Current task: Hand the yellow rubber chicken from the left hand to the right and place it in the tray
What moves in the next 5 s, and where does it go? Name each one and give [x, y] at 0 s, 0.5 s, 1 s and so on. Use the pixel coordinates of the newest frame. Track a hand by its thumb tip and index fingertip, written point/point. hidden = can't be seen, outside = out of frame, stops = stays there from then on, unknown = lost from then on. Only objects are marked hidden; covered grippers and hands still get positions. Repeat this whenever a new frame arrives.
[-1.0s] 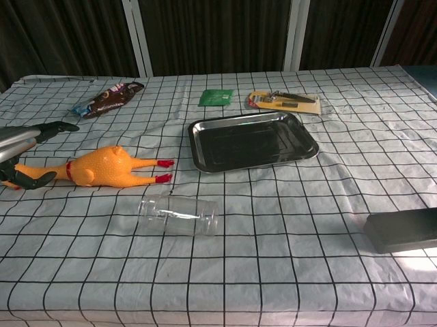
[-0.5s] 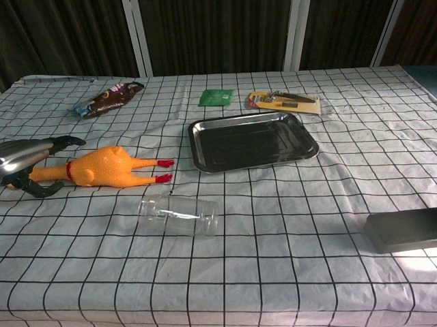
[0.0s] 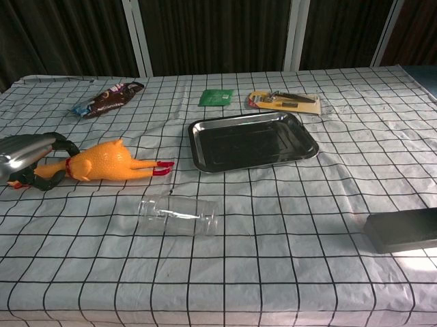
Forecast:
yellow rubber chicken: [97, 164] [90, 115] [96, 111] [112, 115] [117, 122] [118, 121] [119, 118] [120, 125] stops
left robot hand: [64, 172]/[78, 157] [49, 118]/[66, 100] [53, 114]/[72, 96] [71, 116]/[90, 99] [78, 120]/[98, 104] [80, 121]/[99, 106] [80, 120]/[98, 105] [81, 120]/[99, 106] [84, 121]/[103, 107] [83, 122]/[101, 108] [81, 121]/[98, 107]
right robot hand: outside outside [328, 105]/[294, 34] [173, 127]/[162, 58] [145, 136]/[141, 92] [145, 131]/[141, 97] [150, 124]/[142, 78] [149, 145]/[137, 73] [141, 150]/[132, 88] [142, 136]/[138, 94] [148, 141]/[137, 83]

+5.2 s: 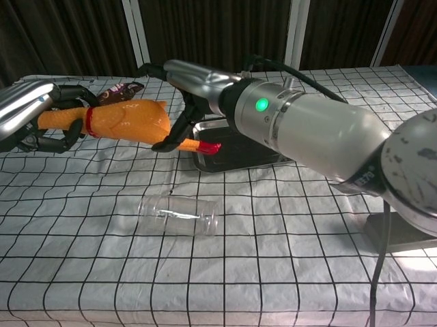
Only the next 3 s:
yellow rubber chicken: [121, 123] [128, 127] [126, 123] [132, 121] [198, 99] [264, 109] [259, 121]
left robot hand: [80, 121]/[98, 106] [87, 123]/[106, 109] [86, 119]/[106, 106] [93, 142]/[107, 62] [40, 126]/[52, 39] outside outside
right robot hand: [152, 148]/[135, 75] [143, 155]/[129, 90] [132, 141]/[131, 101] [139, 136]/[138, 97] [207, 114]/[204, 78] [273, 121]/[269, 90] [274, 132]/[263, 91]

